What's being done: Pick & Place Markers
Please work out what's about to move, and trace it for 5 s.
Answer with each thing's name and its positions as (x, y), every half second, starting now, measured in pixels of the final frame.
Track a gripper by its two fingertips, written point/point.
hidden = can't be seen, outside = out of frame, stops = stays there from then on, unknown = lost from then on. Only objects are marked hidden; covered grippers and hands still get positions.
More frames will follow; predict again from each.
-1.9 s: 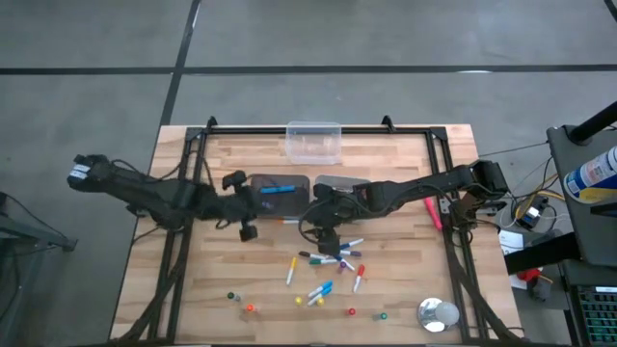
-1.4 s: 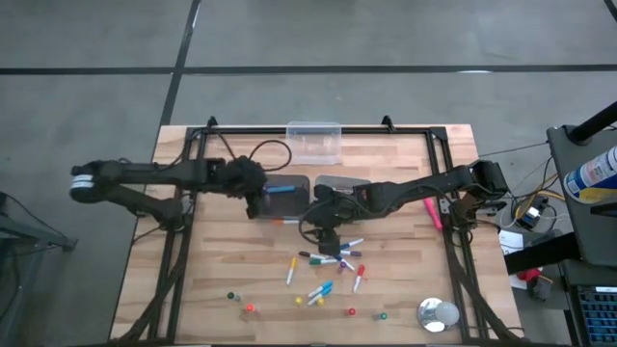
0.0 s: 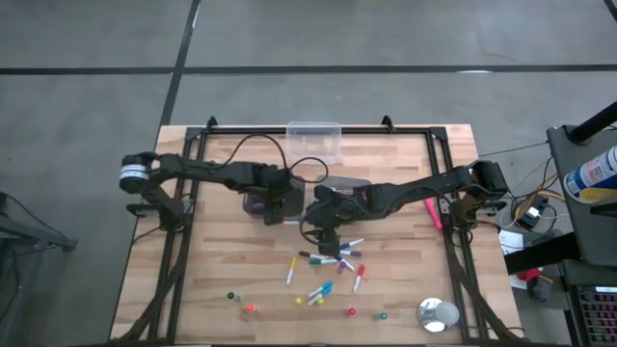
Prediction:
robot's left gripper: (282, 197)/(282, 200) (281, 197)/(282, 205) (265, 196)/(266, 205) (254, 231)/(254, 242) (258, 257)/(257, 268) (255, 262)/(255, 273) (255, 279)/(253, 291) (252, 287)/(248, 299) (243, 290)/(240, 302) (232, 289)/(229, 301) (233, 285)/(231, 297)
robot's right gripper: (304, 233)/(304, 222) (305, 234)/(304, 222) (305, 234)/(304, 222) (306, 234)/(305, 223) (307, 243)/(306, 231) (308, 248)/(307, 236) (308, 248)/(307, 237) stops

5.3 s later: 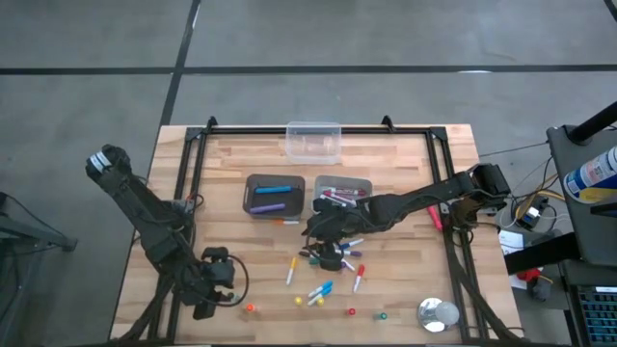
green-capped marker: (233, 297) (233, 297) (233, 295) (237, 279) (256, 243) (268, 240) (276, 232) (284, 223) (298, 204) (328, 192) (333, 201)
robot's left gripper: (232, 290)/(230, 301) (234, 290)/(232, 301) (235, 293)/(234, 297) (237, 277)/(236, 281) (248, 238)/(248, 243) (253, 239)/(253, 244) (253, 239)/(253, 244) (253, 231)/(254, 240) (254, 229)/(255, 242) (255, 233)/(257, 245) (256, 235)/(257, 247)
robot's right gripper: (303, 248)/(302, 236) (302, 248)/(301, 236) (302, 248)/(300, 236) (300, 248)/(299, 236) (287, 245)/(285, 232) (283, 244)/(280, 230) (282, 245)/(281, 240) (286, 240)/(286, 235) (321, 210)/(322, 205) (348, 197)/(349, 192) (352, 202)/(354, 196)

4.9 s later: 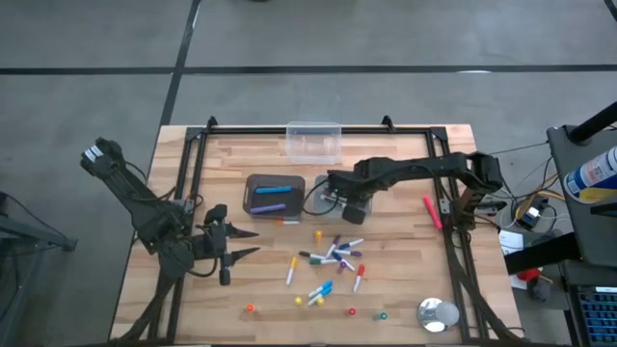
orange-capped marker: (252, 308) (252, 308) (252, 308) (252, 308) (252, 308) (252, 308) (252, 308) (253, 308) (255, 307) (256, 299) (259, 293)
robot's left gripper: (256, 234)/(257, 246) (256, 240)/(257, 252) (258, 267)/(256, 279) (255, 282)/(252, 293) (246, 294)/(243, 305) (242, 303)/(240, 314) (251, 305)/(251, 315) (255, 307)/(254, 318) (260, 305)/(260, 316) (262, 302)/(263, 308) (267, 293)/(268, 298)
robot's right gripper: (354, 200)/(355, 195) (347, 198)/(350, 188) (330, 215)/(333, 204) (313, 251)/(313, 240) (312, 282)/(311, 269) (310, 286)/(309, 274) (310, 286)/(309, 274) (311, 286)/(309, 275) (310, 286)/(309, 275) (306, 288)/(305, 277) (294, 290)/(293, 279)

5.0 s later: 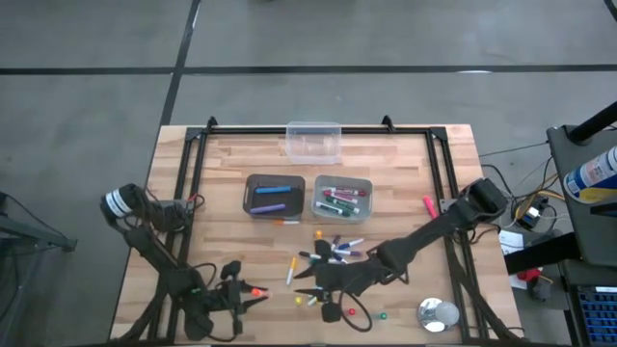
orange-capped marker: (259, 293) (270, 284) (272, 283) (273, 284) (274, 284) (275, 281) (276, 278) (283, 264) (308, 214) hidden hidden
robot's left gripper: (267, 293)/(268, 298) (278, 283)/(279, 289) (282, 280)/(283, 286) (283, 284)/(284, 290) (284, 283)/(284, 289) (284, 281)/(285, 289) (282, 277)/(284, 291) (280, 275)/(282, 289) (279, 279)/(280, 293) stops
robot's right gripper: (294, 290)/(293, 279) (280, 294)/(280, 275) (270, 294)/(270, 276) (271, 289)/(272, 273) (272, 288)/(271, 282) (273, 285)/(272, 280) (275, 279)/(275, 275) (282, 266)/(283, 261) (309, 213)/(311, 209) (326, 188)/(328, 185) (333, 192)/(337, 185)

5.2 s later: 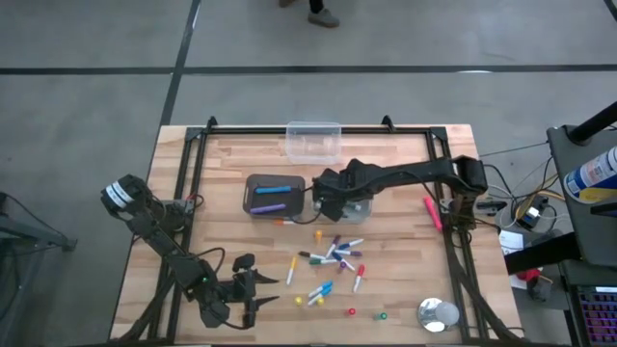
amber highlighter: (318, 236) (318, 236) hidden hidden hidden hidden hidden (294, 210) (290, 210) (282, 210) (281, 210)
robot's right gripper: (336, 193)/(342, 183) (325, 214)/(332, 202) (312, 235)/(316, 224) (314, 238)/(319, 227) (316, 238)/(320, 229) (302, 232)/(303, 230) (290, 195)/(292, 192) (288, 195)/(294, 186) (287, 248)/(289, 233) (297, 297)/(296, 279) (298, 310)/(296, 293)

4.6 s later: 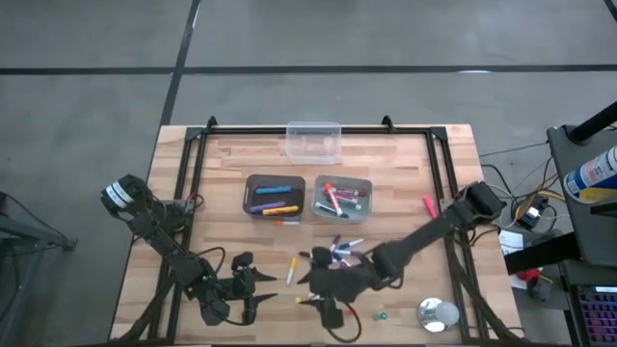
yellow-capped marker: (298, 301) (298, 301) (298, 301) (297, 300) (296, 299) (288, 294) (282, 293) (280, 291) (279, 287) (278, 280) (275, 246)
robot's left gripper: (276, 281)/(277, 295) (276, 283)/(277, 296) (275, 282)/(277, 296) (275, 282)/(277, 296) (275, 282)/(276, 296) (276, 287)/(276, 301) (277, 288)/(277, 301) (278, 290)/(278, 298) (278, 289)/(278, 294) (277, 276)/(277, 282) (274, 255)/(276, 259)
robot's right gripper: (299, 302)/(297, 284) (297, 312)/(295, 294) (296, 311)/(295, 294) (297, 306)/(297, 292) (291, 303)/(291, 299) (283, 294)/(283, 289) (276, 298)/(276, 293) (275, 298)/(275, 293) (276, 299)/(276, 289) (285, 290)/(286, 279) (289, 284)/(290, 275)

